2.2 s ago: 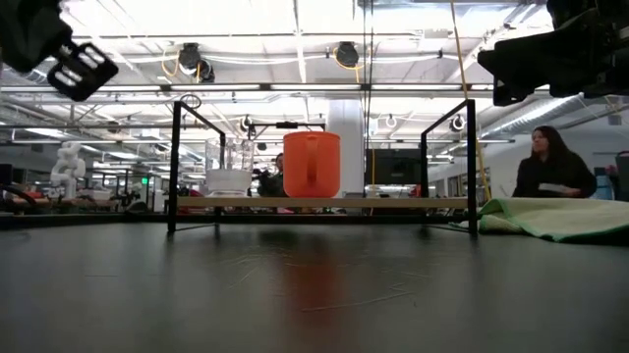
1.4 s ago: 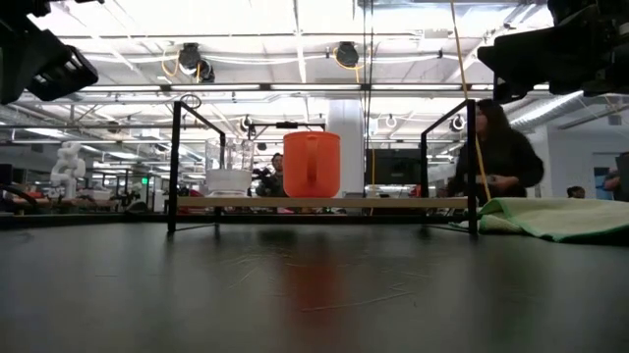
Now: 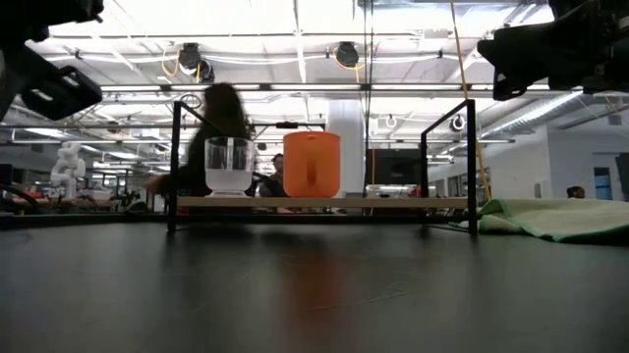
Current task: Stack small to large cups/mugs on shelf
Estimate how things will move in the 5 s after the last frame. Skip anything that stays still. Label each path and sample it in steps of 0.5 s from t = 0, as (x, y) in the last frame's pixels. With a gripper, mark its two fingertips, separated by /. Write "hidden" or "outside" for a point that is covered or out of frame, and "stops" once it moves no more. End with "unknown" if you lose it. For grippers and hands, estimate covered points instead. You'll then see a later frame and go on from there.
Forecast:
blue-green glazed ceramic mug: hidden (47, 82) (145, 94) (262, 133) (313, 122) (309, 136) (307, 144) stops
left gripper: (0, 120)/(0, 102) (47, 44)/(30, 39) (162, 47)/(147, 43) (272, 78)/(260, 75) (320, 76)/(311, 75) (320, 86)/(310, 84) (321, 92)/(310, 89) (323, 94)/(311, 91) (295, 78)/(292, 71) (248, 51)/(262, 37) (203, 48)/(219, 34)
right gripper: (477, 48)/(481, 43) (477, 48)/(481, 43) (477, 47)/(481, 42) (478, 50)/(482, 45) (478, 57)/(482, 52) stops

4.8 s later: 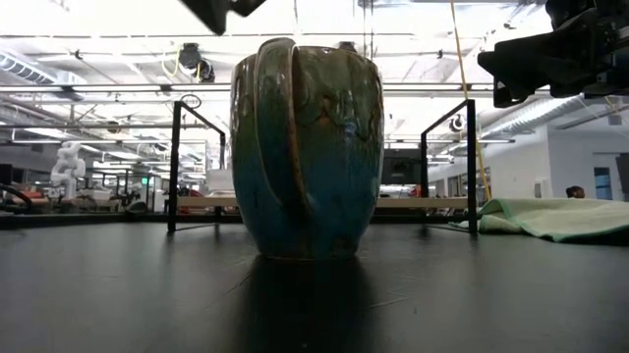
blue-green glazed ceramic mug: (307, 149) (307, 149) (307, 149) (307, 149) (307, 149) (307, 149) (307, 149) (307, 149) (307, 149) (318, 144) (330, 137)
left gripper: (220, 35)/(244, 17) (177, 67)/(183, 59) (170, 101)/(170, 96) (165, 128)/(159, 126) (165, 129)/(159, 127) (164, 134)/(158, 132) (163, 138)/(157, 136) (161, 141)/(156, 139) (160, 143)/(155, 141) (159, 146)/(154, 144) (157, 149)/(153, 147)
right gripper: (478, 60)/(482, 55) (483, 62)/(486, 57) (453, 35)/(458, 31) (419, 12)/(426, 8) (370, 7)/(378, 3) (335, 28)/(342, 24) (337, 60)/(347, 58) (339, 81)/(359, 82) (340, 95)/(353, 97) stops

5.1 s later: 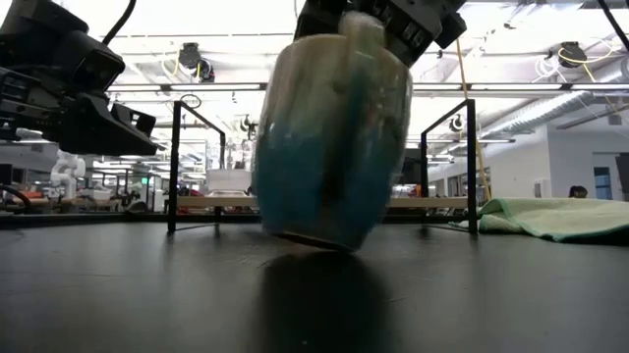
blue-green glazed ceramic mug: (332, 136) (343, 130) (355, 99) (375, 76) (414, 88) (410, 101) (419, 100) (417, 107) (402, 114) (400, 118) (398, 133)
left gripper: (157, 150)/(152, 148) (153, 153)/(149, 150) (151, 156)/(147, 153) (149, 158)/(145, 156) (149, 157)/(145, 154) (149, 157)/(145, 154) (149, 158)/(145, 155) (149, 157)/(145, 154) (148, 159)/(144, 156) (145, 164)/(142, 161) (144, 165)/(142, 162)
right gripper: (339, 95)/(349, 98) (344, 86)/(354, 88) (370, 64)/(379, 69) (402, 51)/(409, 57) (442, 70)/(447, 75) (430, 77)/(436, 82) (429, 75)/(436, 78) (421, 82)/(428, 85) (401, 94)/(408, 95) (397, 98)/(404, 99) (392, 114)/(399, 115)

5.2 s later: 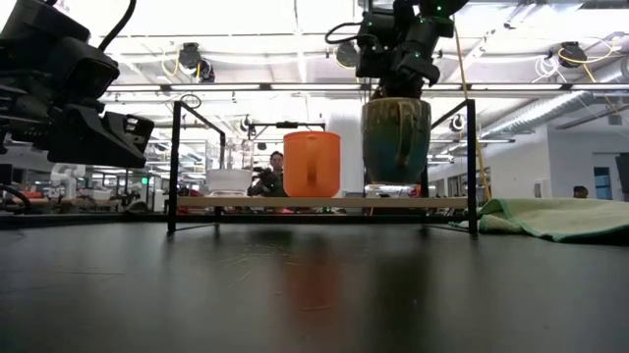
blue-green glazed ceramic mug: (396, 140) (393, 143) (389, 143) (390, 147) (391, 152) (392, 155) (392, 154) (388, 154) stops
right gripper: (389, 122)/(396, 123) (387, 125)/(394, 126) (384, 125)/(391, 126) (384, 128)/(391, 129) (384, 132)/(390, 133) (384, 135)/(391, 136) (386, 133)/(393, 134) (381, 134)/(388, 135) stops

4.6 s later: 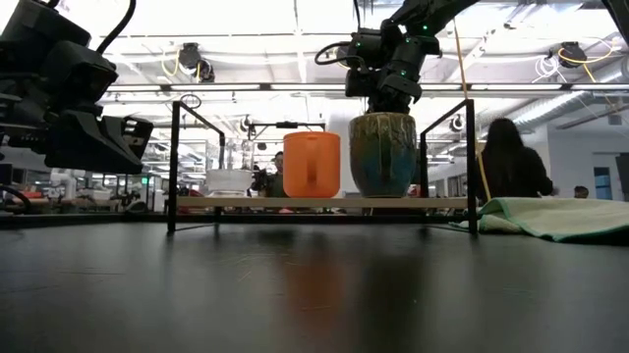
left gripper: (142, 171)/(139, 168) (140, 171)/(137, 168) (139, 171)/(136, 168) (139, 171)/(136, 168) (138, 171)/(135, 168) (138, 171)/(135, 168) (145, 156)/(142, 153) (148, 133)/(143, 130) (145, 109)/(140, 107) (144, 96)/(139, 94) (148, 87)/(143, 85)
right gripper: (376, 136)/(383, 137) (376, 134)/(388, 135) (375, 130)/(387, 130) (371, 121)/(381, 120) (371, 112)/(377, 110) (382, 100)/(387, 99) (410, 79)/(415, 79) (452, 68)/(457, 68) (482, 70)/(487, 70) (482, 84)/(487, 84) (476, 94)/(481, 93)

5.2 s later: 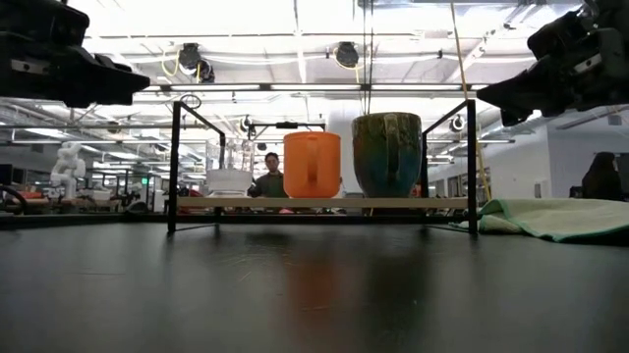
left gripper: (150, 82)/(146, 80) (157, 92)/(152, 90) (155, 96)/(151, 94) stops

